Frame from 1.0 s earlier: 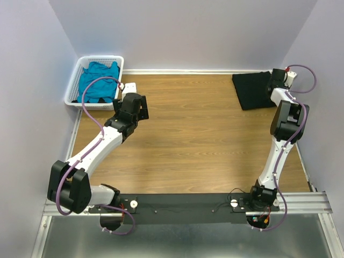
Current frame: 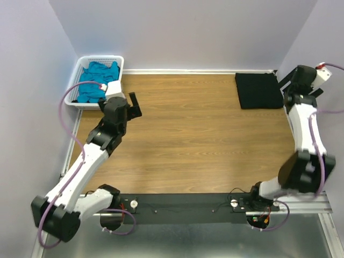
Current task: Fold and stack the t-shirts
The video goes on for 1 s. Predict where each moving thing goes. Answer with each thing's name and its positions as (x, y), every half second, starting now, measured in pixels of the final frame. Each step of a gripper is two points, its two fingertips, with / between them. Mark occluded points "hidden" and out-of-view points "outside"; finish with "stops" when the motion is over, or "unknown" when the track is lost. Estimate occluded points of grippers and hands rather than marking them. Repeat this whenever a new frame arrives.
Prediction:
robot's left gripper: (116, 107)/(135, 104) (75, 114)/(95, 104) (74, 129)/(91, 119)
robot's right gripper: (286, 85)/(300, 99) (282, 85)/(299, 97) (271, 106)/(290, 116)

